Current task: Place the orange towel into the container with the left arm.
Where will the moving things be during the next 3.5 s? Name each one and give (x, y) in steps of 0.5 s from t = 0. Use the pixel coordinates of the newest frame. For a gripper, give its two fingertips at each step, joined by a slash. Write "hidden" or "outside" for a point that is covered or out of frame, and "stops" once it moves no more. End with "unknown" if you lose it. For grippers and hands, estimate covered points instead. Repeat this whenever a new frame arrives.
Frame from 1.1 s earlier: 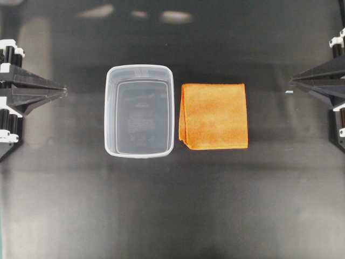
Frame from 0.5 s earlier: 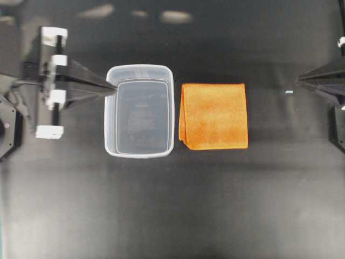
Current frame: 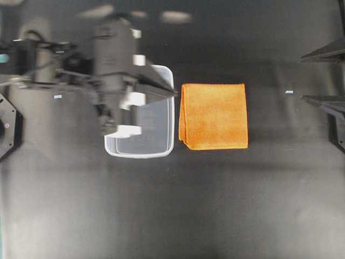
orange towel: (214, 117) (214, 117) (214, 117) (214, 118) (213, 122) (206, 109) (163, 100) (144, 103)
left gripper: (177, 92)/(177, 95) (213, 76)/(215, 117) (217, 96)/(214, 132) (215, 105)/(213, 132) (212, 119)/(212, 124) (202, 100)/(201, 105) (155, 89)/(154, 94) (135, 93)/(134, 98)
right gripper: (301, 58)/(301, 98) (321, 54)/(324, 92) stops

